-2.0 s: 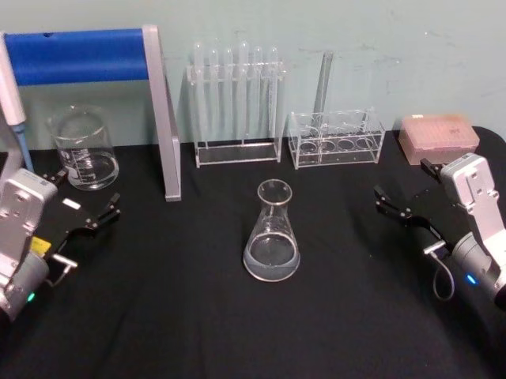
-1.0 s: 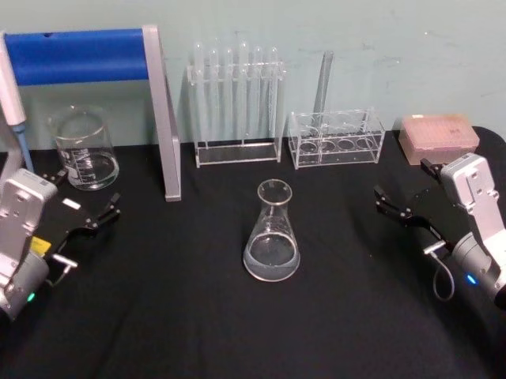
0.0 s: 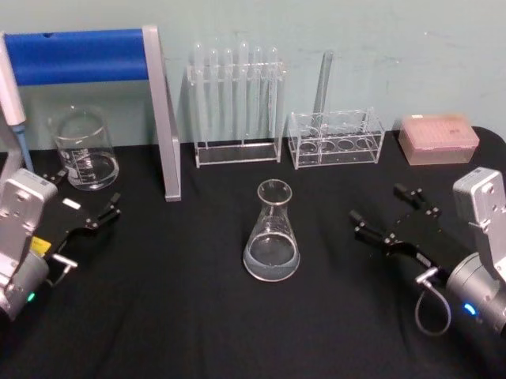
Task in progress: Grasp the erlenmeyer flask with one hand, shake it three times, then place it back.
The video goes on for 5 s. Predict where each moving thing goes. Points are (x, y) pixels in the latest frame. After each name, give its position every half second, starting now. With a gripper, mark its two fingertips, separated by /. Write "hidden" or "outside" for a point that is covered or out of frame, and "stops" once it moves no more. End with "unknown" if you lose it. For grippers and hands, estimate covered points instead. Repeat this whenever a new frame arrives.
glass erlenmeyer flask: (272, 235) (272, 235) (272, 235) (272, 235) (272, 235) (272, 235) (272, 234) (274, 234) (277, 225) (288, 193) (274, 204)
robot's right gripper: (354, 215)/(396, 189) (315, 238)/(354, 208) (281, 238)/(319, 205) (261, 223)/(299, 193) (254, 216)/(292, 187) (254, 214)/(292, 185) (254, 213)/(291, 186) (262, 206)/(282, 191) (267, 196)/(285, 183) (280, 161)/(300, 149) (283, 158)/(302, 146)

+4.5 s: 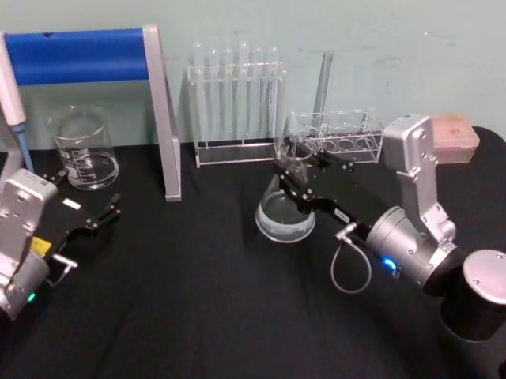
glass erlenmeyer flask: (288, 193) (274, 204) (261, 215) (243, 230) (227, 247) (255, 225) (295, 196) (311, 189) (296, 200) (262, 225) (227, 250)
robot's right gripper: (280, 161)/(300, 149) (283, 158)/(302, 146) (272, 168)/(291, 156) (228, 201)/(246, 185) (205, 228)/(222, 209) (244, 192)/(262, 177) (302, 159)/(321, 147) (318, 153)/(337, 142) (283, 165)/(302, 153) (234, 200)/(252, 184) (213, 222)/(230, 203)

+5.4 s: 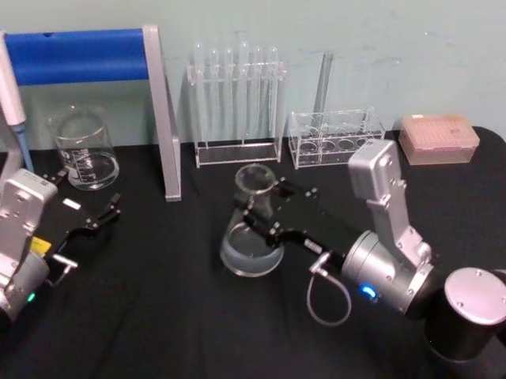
glass erlenmeyer flask: (253, 224) (304, 189) (327, 178) (294, 193) (260, 214) (237, 236) (262, 219) (299, 193) (334, 173) (340, 170) (312, 184)
robot's right gripper: (241, 195)/(259, 179) (295, 159)/(315, 147) (319, 147)/(339, 137) (286, 163)/(306, 151) (247, 185)/(266, 170) (221, 209)/(239, 191) (231, 199)/(249, 182) (283, 161)/(302, 148) (326, 143)/(347, 132) (336, 139)/(357, 129) (304, 153)/(324, 142)

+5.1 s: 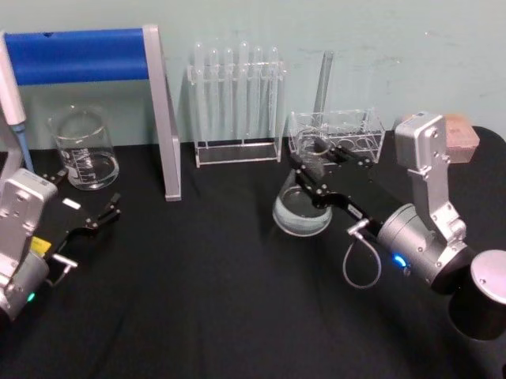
glass erlenmeyer flask: (305, 187) (287, 199) (281, 209) (277, 223) (275, 233) (276, 239) stops
robot's right gripper: (296, 157)/(316, 145) (278, 169)/(297, 156) (271, 179)/(290, 166) (266, 196)/(284, 182) (263, 206)/(281, 193) (263, 212)/(281, 199) (263, 213)/(281, 199) (260, 215)/(284, 197) (253, 222)/(292, 191) (261, 226)/(299, 196) (291, 251)/(328, 218)

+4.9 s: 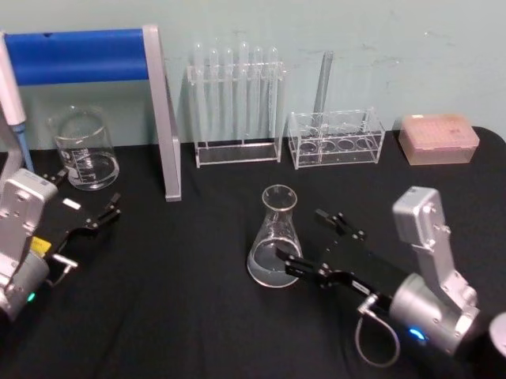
robot's right gripper: (282, 247)/(320, 214) (328, 244)/(368, 215) (355, 201)/(401, 182) (357, 190)/(403, 173) stops

